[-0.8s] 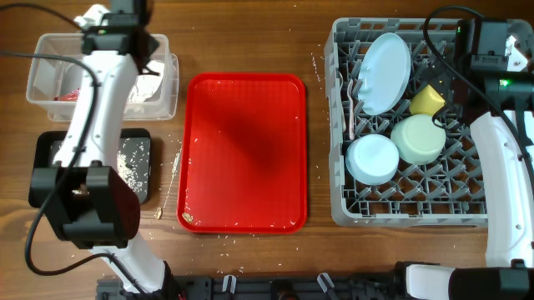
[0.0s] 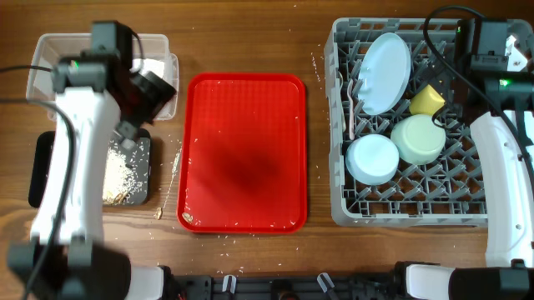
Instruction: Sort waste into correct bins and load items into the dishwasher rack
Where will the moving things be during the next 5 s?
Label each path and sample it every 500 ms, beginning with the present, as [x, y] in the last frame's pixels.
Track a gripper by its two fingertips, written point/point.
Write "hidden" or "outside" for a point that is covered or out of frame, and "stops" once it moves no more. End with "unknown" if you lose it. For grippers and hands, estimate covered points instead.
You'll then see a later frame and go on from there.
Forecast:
robot's left gripper: [137, 135]/[167, 101] [166, 195]/[209, 169] [187, 142]/[232, 142] [165, 156]/[208, 167] [165, 153]/[208, 167] [149, 152]/[194, 160] [147, 158]/[190, 161] stops
robot's right gripper: [446, 70]/[481, 106] [446, 70]/[481, 106] [446, 69]/[481, 106] [446, 69]/[481, 106] [446, 69]/[481, 106] [446, 69]/[481, 106] [446, 69]/[481, 106] [446, 69]/[481, 106] [446, 69]/[481, 106] [446, 69]/[481, 106] [498, 85]/[532, 133]

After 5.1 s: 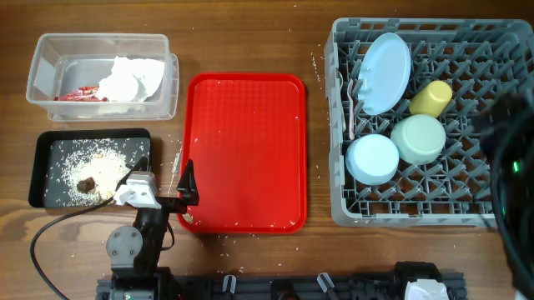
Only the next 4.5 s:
robot's right gripper: [502, 106]/outside [493, 187]/[490, 240] [468, 148]/[512, 179] [399, 143]/[443, 144] [385, 150]/[424, 150] [387, 153]/[436, 151] stops

